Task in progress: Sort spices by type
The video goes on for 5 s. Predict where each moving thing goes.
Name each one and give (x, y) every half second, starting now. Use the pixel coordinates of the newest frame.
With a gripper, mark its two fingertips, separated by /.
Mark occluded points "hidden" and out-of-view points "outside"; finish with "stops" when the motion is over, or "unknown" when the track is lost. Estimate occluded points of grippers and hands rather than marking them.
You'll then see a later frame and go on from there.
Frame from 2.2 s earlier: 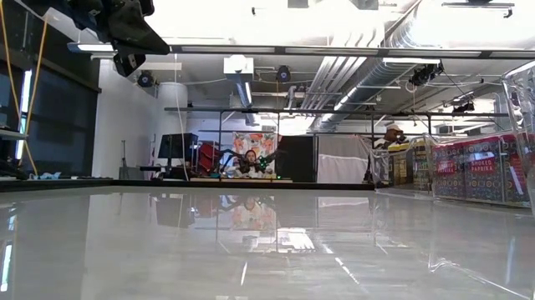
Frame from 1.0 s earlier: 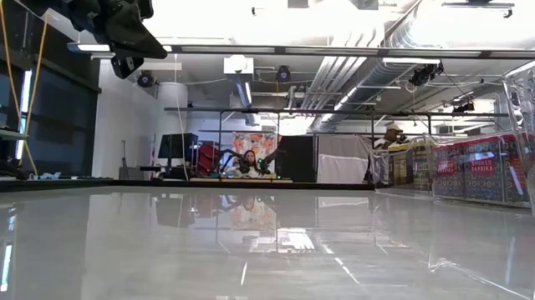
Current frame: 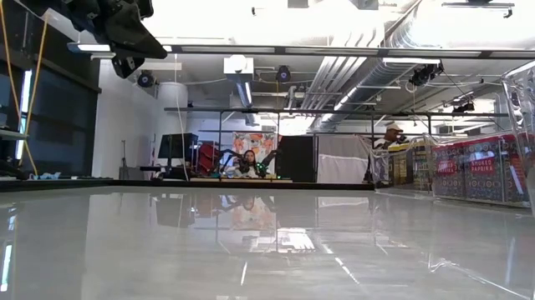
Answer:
clear plastic bin: (523, 127) (523, 127) (523, 127) (523, 127) (522, 128) (520, 131) (517, 134) stops
robot's left gripper: (166, 56)/(166, 56) (165, 56)/(165, 56) (165, 56)/(165, 56) (163, 60)/(163, 60) (162, 60)/(162, 60) (162, 60)/(162, 60) (163, 60)/(163, 60) (124, 35)/(124, 35) outside outside outside
robot's right gripper: outside outside outside outside outside outside outside outside (240, 51)/(240, 51) (254, 67)/(254, 67) (260, 71)/(260, 71)

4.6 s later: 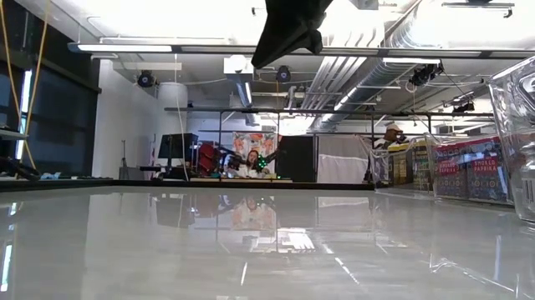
corked glass saffron jar: hidden hidden (163, 178) (174, 178) (174, 178) (174, 178) (172, 178) (182, 177) (344, 83) hidden hidden
robot's left gripper: outside outside (146, 142)/(146, 142) (140, 105)/(140, 105) (96, 88)/(96, 88) (95, 90)/(95, 90) (95, 90)/(95, 90) (98, 90)/(98, 90) (117, 77)/(117, 77) (133, 77)/(133, 77) (143, 80)/(143, 80)
robot's right gripper: (255, 68)/(255, 68) (267, 77)/(267, 77) (297, 66)/(297, 66) (259, 26)/(260, 28) (184, 32)/(198, 60) (153, 108)/(179, 134) (159, 158)/(188, 170) (170, 170)/(185, 172) (329, 80)/(329, 86) outside outside

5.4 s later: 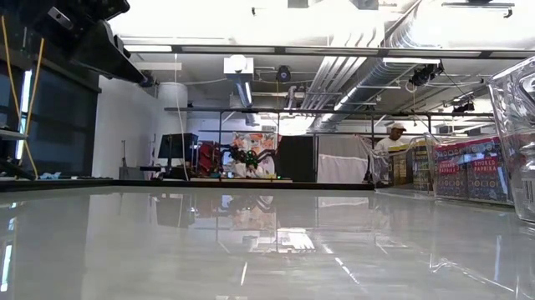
robot's left gripper: (144, 81)/(144, 81) (146, 83)/(146, 83) (151, 87)/(151, 87) (152, 89)/(152, 89) (151, 89)/(151, 89) (151, 88)/(151, 88) (151, 88)/(151, 88) (149, 68)/(149, 68) (163, 2)/(163, 1) (181, 34)/(181, 34) (172, 78)/(172, 78)
robot's right gripper: outside outside outside outside outside outside outside outside (363, 35)/(363, 35) (349, 47)/(349, 47) (354, 14)/(354, 14)

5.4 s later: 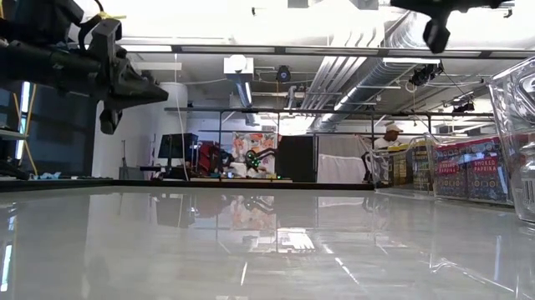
robot's left gripper: (169, 97)/(169, 97) (169, 97)/(169, 97) (167, 89)/(167, 89) (151, 82)/(151, 82) (142, 73)/(142, 73) stops
robot's right gripper: (387, 3)/(387, 3) (398, 9)/(398, 9) (398, 66)/(398, 66) (400, 112)/(400, 112) (413, 81)/(413, 81) (414, 69)/(414, 69) (413, 74)/(413, 74) stops

